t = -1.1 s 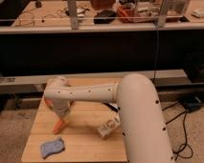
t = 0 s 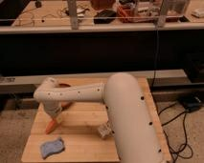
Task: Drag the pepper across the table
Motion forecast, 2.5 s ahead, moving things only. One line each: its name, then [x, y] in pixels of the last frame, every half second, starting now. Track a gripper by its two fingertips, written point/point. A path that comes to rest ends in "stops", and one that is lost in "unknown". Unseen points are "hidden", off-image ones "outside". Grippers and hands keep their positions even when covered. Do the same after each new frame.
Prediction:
orange pepper: [52, 126] [49, 126] [47, 126] [44, 126] stops
robot's right gripper: [56, 121]/[55, 120] [53, 121]/[52, 120] [51, 120]/[50, 120] [48, 121]/[47, 120] stops

